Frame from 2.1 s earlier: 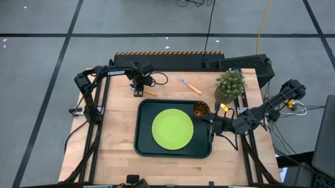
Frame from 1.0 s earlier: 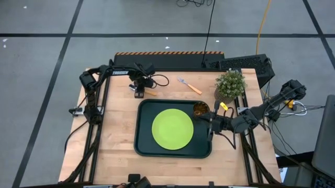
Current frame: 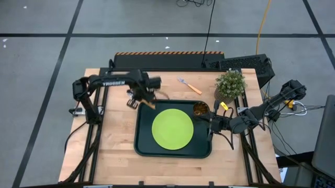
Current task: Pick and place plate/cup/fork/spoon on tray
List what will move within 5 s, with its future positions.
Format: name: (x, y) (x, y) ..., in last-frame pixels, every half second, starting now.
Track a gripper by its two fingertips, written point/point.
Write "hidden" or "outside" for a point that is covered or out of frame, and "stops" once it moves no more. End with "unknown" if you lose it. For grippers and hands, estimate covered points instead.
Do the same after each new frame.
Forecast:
spoon with wooden handle: (141, 100) (143, 120) (142, 126) (144, 129) stops
robot's left gripper: (140, 98)/(139, 99) (143, 117)/(142, 117) (141, 123)/(140, 123) (145, 127)/(144, 127) (144, 128)/(143, 128) (145, 126)/(144, 126) (147, 127)/(143, 127) (147, 125)/(144, 125) (149, 120)/(146, 120) (153, 116)/(151, 116) (152, 115)/(150, 115)

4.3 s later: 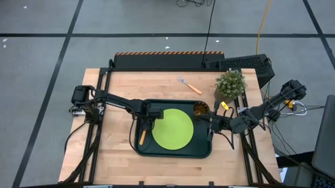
robot's left gripper: (153, 116)/(150, 116) (154, 115)/(151, 115) (149, 114)/(147, 115) (150, 113)/(148, 114) (158, 114)/(156, 114) (162, 119)/(161, 122) (149, 121)/(149, 124) (148, 127)/(147, 129) (149, 125)/(148, 128) (154, 126)/(153, 128) (154, 126)/(153, 129)

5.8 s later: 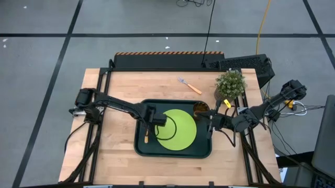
robot's left gripper: (151, 119)/(150, 122) (164, 98)/(165, 102) (169, 97)/(170, 101) (167, 96)/(168, 100) (166, 91)/(167, 94) (166, 92)/(167, 95) (166, 92)/(167, 95) (165, 92)/(166, 95) (161, 96)/(161, 100) (160, 99)/(160, 103) (159, 99)/(159, 103)
robot's right gripper: (195, 112)/(195, 112) (196, 107)/(196, 107) (195, 119)/(195, 119) (198, 125)/(198, 125) (197, 119)/(197, 119) (200, 118)/(200, 118) (199, 118)/(199, 118) (199, 118)/(199, 118) (186, 131)/(186, 131) (178, 89)/(178, 89) (183, 79)/(183, 79)

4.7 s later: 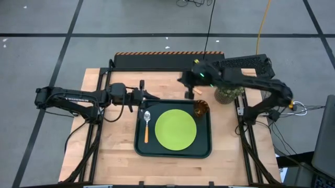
fork with wooden handle: (190, 86) (190, 86) (190, 86) (191, 85) (193, 84) (194, 83) (194, 84) (195, 85) (189, 93) (182, 101) (172, 108)
robot's left gripper: (160, 99)/(160, 102) (159, 98)/(159, 102) (158, 97)/(158, 101) (157, 98)/(158, 101) (157, 98)/(158, 101) (157, 98)/(158, 101) (158, 99)/(158, 102) (158, 98)/(158, 102) (157, 96)/(157, 99) (148, 85)/(149, 89) (140, 89)/(141, 93)
robot's right gripper: (178, 80)/(178, 80) (185, 78)/(185, 78) (188, 84)/(189, 81) (187, 87)/(189, 84) (189, 87)/(191, 84) (188, 84)/(190, 80) (192, 84)/(194, 81) (194, 84)/(194, 84) (191, 79)/(191, 79) (180, 95)/(180, 95) (155, 118)/(155, 118)

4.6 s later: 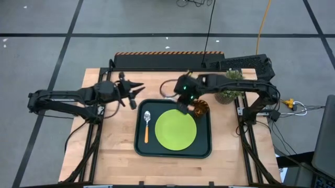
fork with wooden handle: (181, 103) (170, 109) (159, 115) (152, 120) (152, 123) (152, 125) (152, 126) (151, 126) (148, 129) (146, 129) (142, 132)
robot's left gripper: (144, 84)/(145, 87) (139, 91)/(140, 95) (132, 92)/(133, 95) (127, 87)/(128, 91) (123, 86)/(124, 90) (118, 84)/(119, 88) stops
robot's right gripper: (177, 102)/(177, 101) (152, 119)/(153, 119) (152, 119)/(152, 119) (148, 122)/(148, 122) (149, 123)/(149, 123) (150, 125)/(151, 125) (151, 126)/(151, 126) (151, 126)/(152, 126) (147, 128)/(148, 129) (146, 127)/(147, 128) (145, 125)/(147, 125)

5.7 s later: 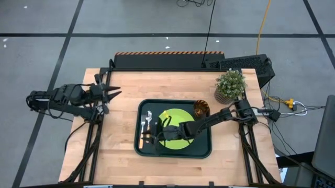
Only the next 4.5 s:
robot's left gripper: (122, 88)/(123, 91) (133, 89)/(134, 93) (130, 88)/(131, 92) (140, 103)/(141, 106) (144, 92)/(146, 95) (148, 98)/(148, 101) (147, 106)/(147, 108) (148, 106)/(148, 109) (149, 108)/(149, 111) (148, 104)/(148, 107)
robot's right gripper: (141, 136)/(142, 132) (152, 133)/(152, 129) (154, 132)/(152, 128) (160, 101)/(161, 97) (172, 102)/(173, 98) (180, 98)/(181, 94) stops

